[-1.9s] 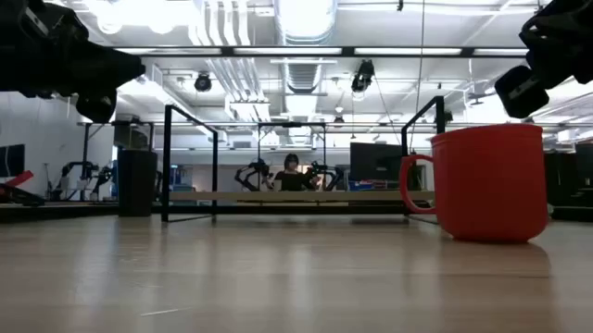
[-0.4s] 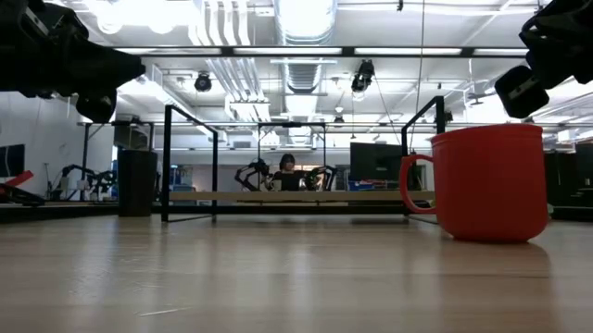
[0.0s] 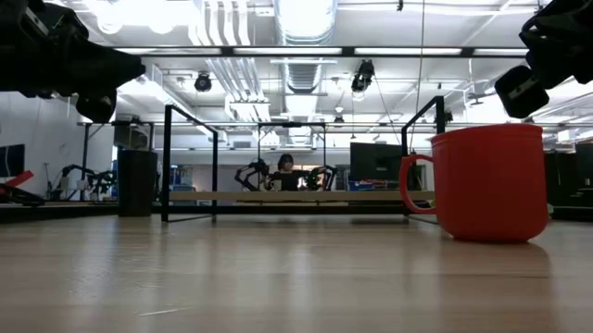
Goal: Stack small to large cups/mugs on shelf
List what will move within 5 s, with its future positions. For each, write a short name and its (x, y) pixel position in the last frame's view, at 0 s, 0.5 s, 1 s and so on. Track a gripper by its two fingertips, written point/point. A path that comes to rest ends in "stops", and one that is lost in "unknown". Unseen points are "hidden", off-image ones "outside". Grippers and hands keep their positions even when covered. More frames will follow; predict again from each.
robot's left gripper: (144, 69)/(141, 65) (144, 69)/(141, 65) (144, 69)/(141, 65) (144, 69)/(141, 64) (147, 50)/(144, 44) outside outside outside outside outside (131, 8)/(136, 5)
robot's right gripper: (535, 25)/(525, 34) (535, 25)/(525, 35) (534, 26)/(524, 35) (518, 23)/(509, 32) (476, 19)/(472, 26) (474, 21)/(471, 29) outside outside outside outside outside

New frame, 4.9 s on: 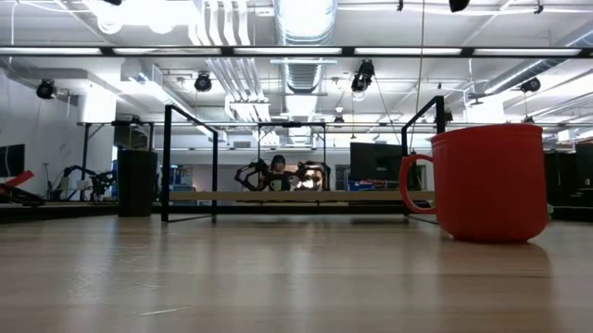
robot's left gripper: (133, 1)/outside (117, 26)/(117, 24) (115, 31)/(115, 26) (175, 19)/(176, 11) (160, 85)/(162, 84) (157, 125)/(160, 124) (154, 138)/(159, 138) (155, 144)/(161, 144) (157, 154)/(163, 154) (157, 155)/(158, 155) (153, 150)/(153, 150)

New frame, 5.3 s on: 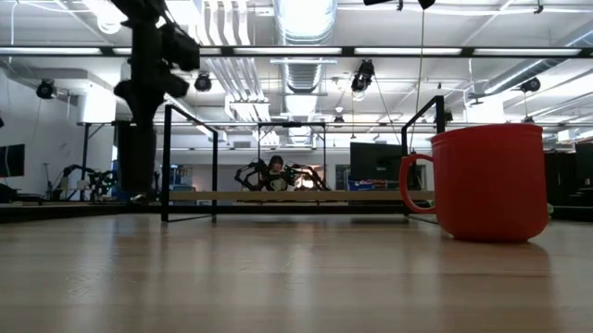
tall black cup: (136, 159) (169, 115) (203, 72) (223, 76) (230, 98) (222, 125) (225, 145) (225, 153) (227, 153) stops
robot's left gripper: (150, 128)/(150, 128) (161, 71)/(161, 71) (191, 36)/(191, 36) (208, 45)/(208, 45) (226, 64)/(226, 64) (221, 91)/(221, 91) (226, 112)/(226, 112) (227, 119)/(227, 119) (228, 117)/(228, 117) (231, 118)/(231, 117) (238, 118)/(237, 116)
robot's right gripper: outside/(364, 2) outside/(364, 2) outside/(365, 4) outside/(365, 4) outside/(366, 5) outside/(366, 5) (365, 6)/(370, 13) stops

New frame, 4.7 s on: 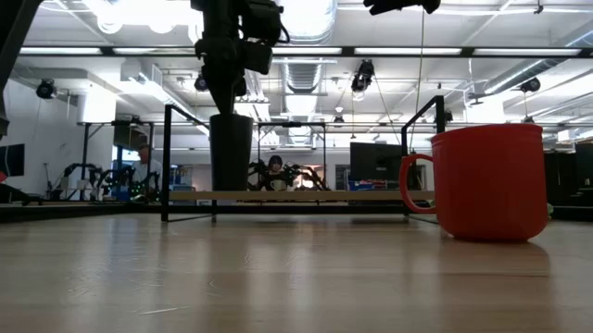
robot's left gripper: (232, 119)/(231, 117) (241, 115)/(239, 112) (239, 63)/(237, 59) outside outside outside outside outside outside outside outside
robot's right gripper: (365, 6)/(370, 12) (365, 6)/(370, 12) (365, 6)/(370, 12) (366, 7)/(371, 13) (367, 9)/(372, 15) (367, 9)/(372, 15) (375, 20)/(379, 25) stops

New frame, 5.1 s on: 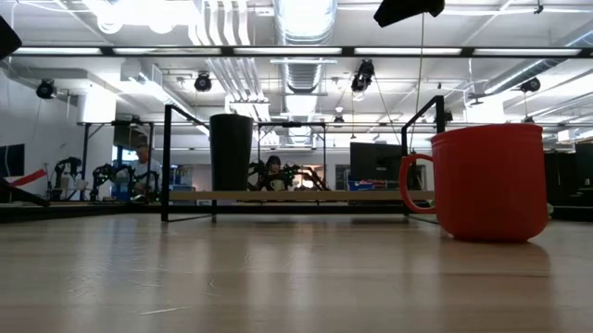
pink mug: hidden hidden hidden (138, 104) (257, 74) (278, 109) (289, 125) (287, 137) (286, 148) (286, 154) (287, 153)
robot's left gripper: outside outside outside (162, 75)/(162, 75) (267, 37)/(267, 36) (275, 93)/(275, 92) (275, 112)/(274, 112) (274, 121)/(274, 121) (271, 145)/(271, 145) (273, 140)/(273, 140) (274, 140)/(274, 140)
robot's right gripper: (376, 20)/(379, 25) (375, 20)/(379, 25) (375, 20)/(379, 25) (375, 20)/(379, 25) (375, 20)/(379, 25) (375, 19)/(379, 25) (375, 19)/(379, 25) (374, 19)/(379, 25) (372, 16)/(377, 22) (371, 18)/(377, 25) (362, 35)/(368, 42)

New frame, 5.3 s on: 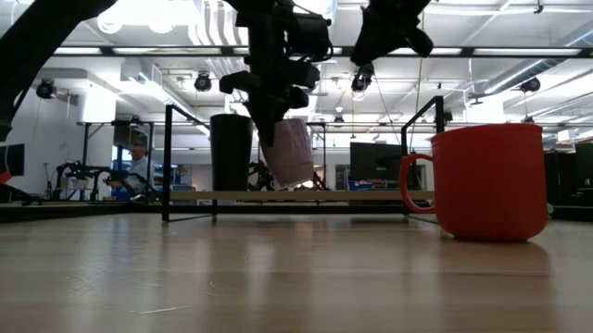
pink mug: (287, 153) (286, 153) (287, 152) (288, 151) (290, 152) (292, 154) (294, 156) (299, 157) stops
robot's left gripper: (275, 140)/(274, 140) (274, 140)/(274, 140) (275, 140)/(274, 140) (277, 138)/(276, 138) (277, 137)/(277, 137) (283, 137)/(282, 137) (287, 140)/(284, 140) (295, 139)/(292, 139) (296, 138)/(293, 138) (298, 133)/(295, 133) (293, 95)/(291, 95)
robot's right gripper: (352, 63)/(356, 65) (348, 91)/(349, 91) (338, 107)/(338, 107) (341, 132)/(341, 132) (323, 154)/(323, 154) (319, 152)/(319, 152) (321, 155)/(321, 155) (324, 160)/(324, 160) (330, 152)/(330, 152) (338, 123)/(338, 123) (347, 79)/(347, 79)

